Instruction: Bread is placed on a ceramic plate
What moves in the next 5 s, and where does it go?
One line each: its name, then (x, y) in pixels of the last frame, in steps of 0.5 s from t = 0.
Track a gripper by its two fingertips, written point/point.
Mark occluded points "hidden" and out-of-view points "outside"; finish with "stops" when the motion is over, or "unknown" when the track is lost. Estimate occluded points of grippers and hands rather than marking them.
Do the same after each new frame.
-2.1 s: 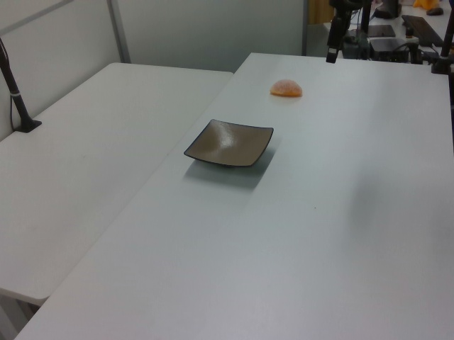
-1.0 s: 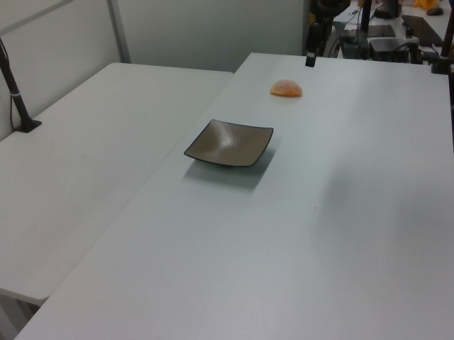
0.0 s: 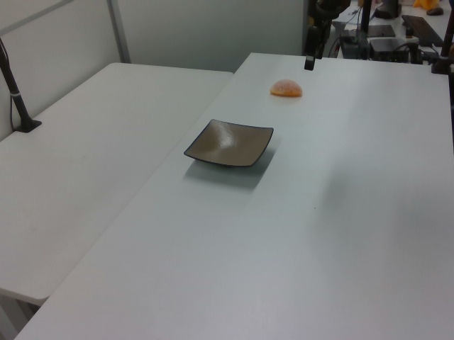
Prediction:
black robot gripper: (309, 69)/(318, 57) (307, 69)/(317, 59) (305, 68)/(315, 58) (302, 63)/(312, 52) (297, 55)/(308, 44) (297, 45)/(309, 33) (296, 50)/(307, 37) (295, 71)/(305, 57) (289, 84)/(300, 71) (286, 90)/(295, 77) (284, 86)/(289, 79)

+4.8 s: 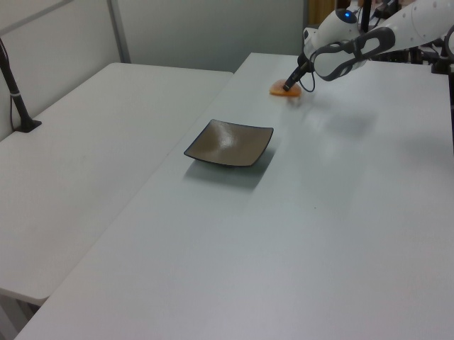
orange bread roll: (285, 89) (282, 80) (273, 55) (259, 54) (246, 73) (231, 101) (224, 127) (227, 142) stops
black robot gripper: (285, 89)/(290, 82) (283, 81)/(288, 74) (275, 57)/(279, 50) (261, 55)/(266, 47) (247, 72)/(253, 64) (231, 101)/(238, 93) (225, 127)/(232, 118) (222, 139)/(233, 126) (219, 131)/(233, 116) (246, 87)/(265, 73) (309, 43)/(328, 32)

